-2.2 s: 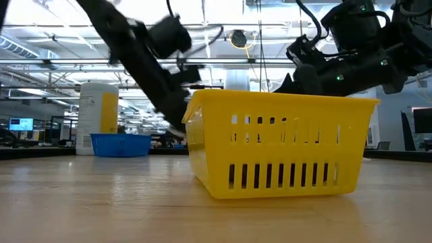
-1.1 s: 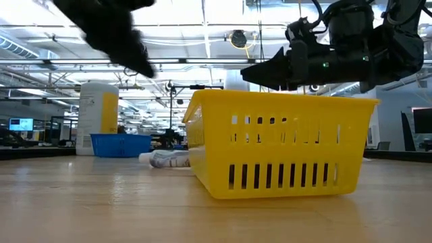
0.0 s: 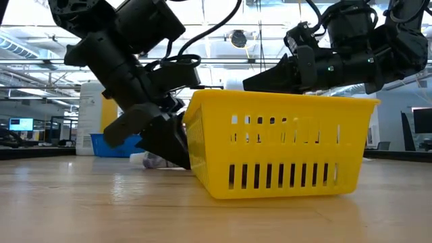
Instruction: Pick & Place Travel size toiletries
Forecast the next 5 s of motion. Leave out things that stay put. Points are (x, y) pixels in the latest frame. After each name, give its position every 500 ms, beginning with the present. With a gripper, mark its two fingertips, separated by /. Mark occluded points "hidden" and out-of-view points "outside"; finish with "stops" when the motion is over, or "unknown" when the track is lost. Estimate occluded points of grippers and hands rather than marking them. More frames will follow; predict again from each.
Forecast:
white toiletry tube: (163, 160) (100, 140) hidden hidden hidden hidden hidden hidden hidden hidden hidden
robot's left gripper: (178, 175)/(174, 180) (126, 149)/(126, 149) outside outside outside outside outside outside outside outside (140, 92)/(141, 91)
robot's right gripper: (246, 83)/(247, 86) (246, 81)/(247, 84) (246, 79)/(247, 82) (242, 62)/(243, 66) (240, 65)/(242, 69) (240, 68)/(242, 72) (240, 69)/(242, 73) (240, 69)/(242, 73) (240, 69)/(242, 73) (241, 73)/(243, 76) (266, 100)/(269, 96)

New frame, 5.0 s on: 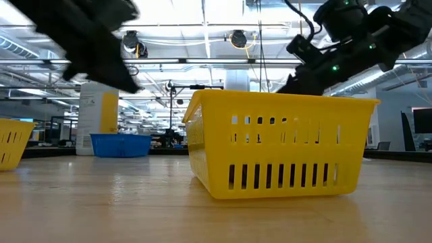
robot's left gripper: (140, 92)/(141, 91) (204, 100)/(205, 100) (208, 145)/(218, 145) (206, 150)/(217, 150) (203, 153)/(210, 157) (200, 156)/(200, 156) (187, 162)/(187, 162) (201, 144)/(203, 146) (191, 152)/(199, 156) (196, 162)/(196, 162) (192, 143)/(192, 143)
robot's right gripper: (266, 100)/(269, 96) (287, 122)/(288, 121) (299, 88)/(292, 99) (307, 85)/(300, 97) (307, 85)/(300, 97) (307, 86)/(300, 97) (308, 86)/(300, 97) (308, 88)/(300, 97) (304, 88)/(297, 97) (298, 90)/(293, 97) (299, 90)/(294, 98)

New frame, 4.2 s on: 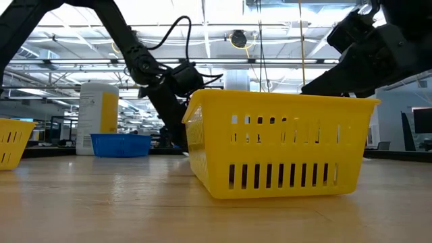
robot's left gripper: (194, 158)/(199, 159) (189, 158)/(189, 158) (197, 124)/(197, 124) (189, 143)/(202, 146) (188, 162)/(195, 165) (186, 153)/(187, 153) (228, 89)/(228, 88) (242, 57)/(242, 56) (170, 136)/(170, 136) (204, 146)/(204, 146) (209, 169)/(209, 169)
robot's right gripper: (302, 89)/(295, 97) (298, 90)/(293, 97) (299, 90)/(294, 98) (297, 87)/(292, 95) (297, 88)/(292, 95) (298, 90)/(293, 97) (307, 106)/(294, 94) (280, 103)/(274, 84) (286, 143)/(275, 128) (266, 167)/(251, 141) (274, 174)/(257, 151)

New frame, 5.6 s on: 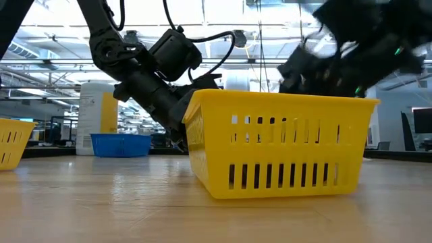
robot's left gripper: (216, 175)/(216, 174) (223, 168)/(223, 168) (232, 157)/(232, 156) (224, 115)/(225, 110) (204, 101)/(207, 102) (211, 96)/(212, 98) (231, 68)/(233, 69) (233, 70)/(235, 70) (229, 80)/(231, 79) (230, 78)/(231, 78) (225, 86)/(225, 86)
robot's right gripper: (273, 141)/(264, 124) (285, 162)/(268, 136) (264, 151)/(255, 130) (262, 141)/(262, 140) (323, 86)/(322, 86) outside outside outside outside (388, 41)/(394, 58) (286, 128)/(295, 129)

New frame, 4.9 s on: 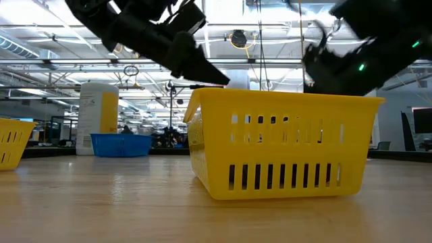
dark grey toiletry bottle: hidden hidden hidden hidden hidden hidden (267, 92) (265, 38) (264, 32) stops
robot's left gripper: (229, 81)/(230, 81) (205, 111)/(204, 111) (209, 104)/(211, 102) (211, 100)/(214, 99) (220, 80)/(222, 78) (218, 87)/(222, 85) (214, 99)/(220, 96) (251, 22)/(252, 14) (260, 16)/(258, 8) (267, 15)/(266, 5) (268, 15)/(267, 11)
robot's right gripper: (288, 117)/(295, 119) (274, 123)/(276, 119) (282, 136)/(281, 131) (285, 138)/(283, 133) (288, 148)/(286, 144) (284, 148)/(283, 146) (279, 101)/(274, 106) (277, 45)/(264, 54) (276, 45)/(263, 54) (276, 40)/(262, 49) (276, 41)/(262, 50)

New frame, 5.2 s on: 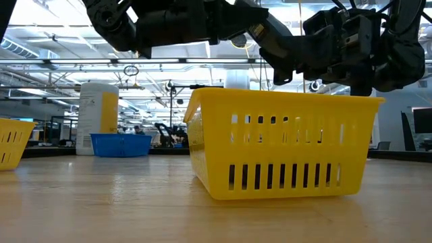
dark grey toiletry bottle: (265, 29) (265, 33) (221, 85) (156, 108) (125, 125) (120, 130) (119, 134) (118, 136) hidden hidden hidden
robot's left gripper: (267, 14)/(267, 11) (268, 19)/(267, 17) (239, 85)/(242, 90) (144, 108)/(145, 116) (130, 124)/(136, 128) (125, 132)/(132, 133) (120, 133)/(129, 135) (122, 131)/(133, 133) (129, 123)/(136, 124) (141, 131)/(141, 131) (200, 84)/(200, 83)
robot's right gripper: (276, 42)/(262, 51) (276, 62)/(258, 75) (274, 118)/(265, 125) (272, 115)/(263, 121) (269, 108)/(261, 115) (269, 109)/(261, 116) (269, 109)/(261, 116) (269, 108)/(261, 115) (269, 108)/(261, 115) (268, 110)/(261, 117) (263, 112)/(260, 116)

